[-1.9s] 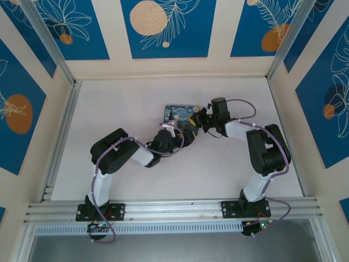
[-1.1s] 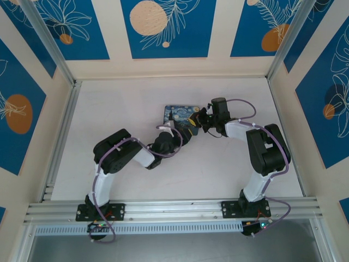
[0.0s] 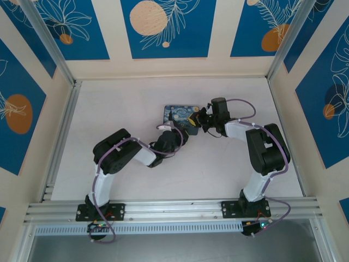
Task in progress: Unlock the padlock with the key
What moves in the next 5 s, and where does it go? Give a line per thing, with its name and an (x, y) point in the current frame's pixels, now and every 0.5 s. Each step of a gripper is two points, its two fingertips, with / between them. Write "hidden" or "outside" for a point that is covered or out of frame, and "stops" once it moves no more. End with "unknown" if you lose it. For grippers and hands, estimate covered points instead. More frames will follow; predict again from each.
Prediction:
blue Starry Night tin box: (182, 120) (182, 120) (183, 124) (185, 125) (187, 125) (188, 125) (189, 125) (190, 125) stops
robot's left gripper: (184, 136)/(187, 134) (185, 135)/(186, 135) (185, 140)/(185, 140) (183, 141)/(184, 140) (191, 136)/(192, 135) (188, 141)/(189, 140) (190, 137)/(190, 136) (193, 134)/(193, 134) stops
robot's right gripper: (189, 119)/(189, 119) (189, 118)/(189, 119) (192, 117)/(192, 117) (201, 130)/(201, 131) (203, 141)/(203, 141) (207, 145)/(207, 145) (207, 144)/(207, 144) (206, 141)/(206, 141) (204, 139)/(204, 139) (202, 137)/(202, 137) (201, 135)/(201, 136)

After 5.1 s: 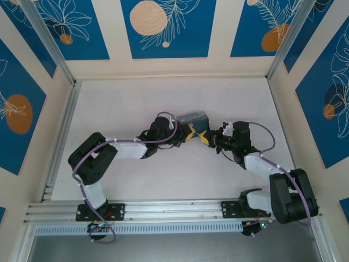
blue Starry Night tin box: (191, 126) (191, 126) (190, 125) (189, 124) (188, 122) (188, 122) (188, 122) stops
small blue padlock with key: (191, 128) (191, 128) (190, 126) (190, 125) (189, 123) (189, 123) (189, 122) stops
robot's left gripper: (193, 132)/(194, 131) (193, 132)/(194, 131) (193, 131)/(193, 130) (193, 130)/(193, 129) (192, 128)/(192, 128) (192, 128)/(192, 128) (192, 127)/(193, 127) (192, 127)/(192, 126) stops
robot's right gripper: (201, 135)/(201, 135) (199, 135)/(199, 135) (198, 134)/(198, 134) (198, 132)/(198, 132) (197, 130)/(197, 130) (198, 129)/(198, 129) (198, 128)/(198, 128) (197, 127)/(197, 127) stops

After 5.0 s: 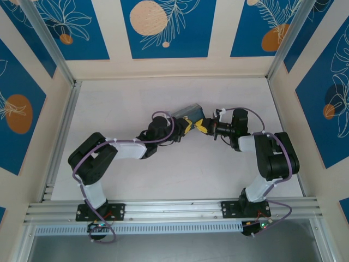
small blue padlock with key: (188, 120) (188, 119) (189, 118) (188, 119) (188, 122) (191, 129) (193, 133) (193, 134) (194, 135) (195, 139) (188, 134)
robot's left gripper: (192, 124)/(192, 124) (192, 123)/(192, 122) (192, 122)/(192, 121) (193, 123)/(193, 122) (192, 126)/(192, 125) (195, 133)/(195, 133) (195, 137)/(195, 136) (195, 137)/(195, 136) (195, 137)/(195, 136) (193, 138)/(193, 138) (189, 137)/(189, 136)
robot's right gripper: (196, 124)/(196, 124) (196, 122)/(196, 122) (195, 121)/(195, 121) (195, 122)/(195, 122) (193, 124)/(195, 129) (198, 129)/(201, 134) (200, 134)/(202, 137) (200, 135)/(201, 137) (199, 134)/(199, 135) (200, 133)/(207, 138) (196, 145)/(205, 145)

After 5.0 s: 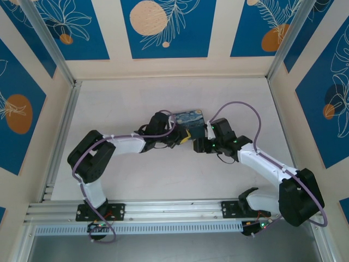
small blue padlock with key: (188, 134) (189, 134) (188, 134) (188, 137) (187, 142) (187, 147) (189, 149) (187, 147) (187, 144) (188, 142) (188, 139)
robot's left gripper: (189, 137)/(189, 136) (189, 138)/(190, 137) (189, 137)/(190, 137) (190, 137)/(190, 136) (188, 139)/(189, 138) (185, 147)/(186, 146) (179, 150)/(187, 146) (169, 141)/(183, 136) (163, 139)/(179, 134) (157, 132)/(174, 127) (156, 132)/(172, 126)
robot's right gripper: (196, 145)/(205, 145) (193, 146)/(202, 144) (191, 142)/(197, 141) (193, 141)/(195, 141) (197, 135)/(206, 135) (196, 144)/(204, 148) (193, 145)/(202, 149) (191, 138)/(200, 143) (193, 129)/(200, 133) (194, 142)/(202, 145) (190, 143)/(197, 145)

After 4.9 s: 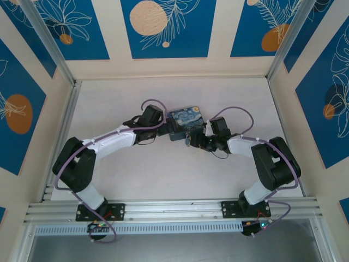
small blue padlock with key: (188, 140) (186, 138) (185, 138) (185, 138) (183, 137) (182, 137) (182, 137) (181, 137) (180, 137) (183, 138) (185, 139)
robot's right gripper: (191, 142)/(198, 144) (186, 143)/(192, 144) (188, 143)/(194, 144) (185, 141)/(191, 141) (185, 141)/(186, 141) (192, 142)/(192, 142) (186, 139)/(192, 140) (181, 138)/(186, 139) (178, 137)/(182, 138) (180, 137)/(181, 138) (186, 138)/(186, 139)

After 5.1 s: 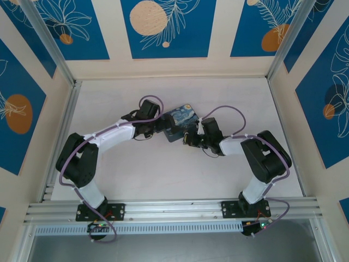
blue Starry Night tin box: (181, 123) (183, 123) (184, 124) (186, 123) (188, 122) (192, 123) (193, 121) (195, 121) (196, 122) stops
small blue padlock with key: (185, 139) (187, 140) (188, 140) (190, 138) (192, 136) (197, 137) (201, 133) (206, 131) (204, 134) (200, 138) (198, 139)
robot's left gripper: (155, 131)/(171, 123) (152, 131)/(170, 125) (152, 133)/(170, 129) (153, 133)/(171, 129) (156, 132)/(174, 129) (157, 132)/(175, 128) (157, 134)/(175, 131) (155, 138)/(173, 135) (155, 136)/(173, 133) (157, 133)/(175, 130) (160, 131)/(178, 127)
robot's right gripper: (187, 138)/(187, 139) (188, 139)/(188, 140) (189, 139)/(189, 139) (191, 136)/(191, 136) (196, 135)/(196, 135) (200, 134)/(200, 134) (207, 128)/(207, 128) (209, 127)/(209, 127) (216, 127)/(216, 128) (209, 135)/(209, 135) (200, 138)/(200, 138)

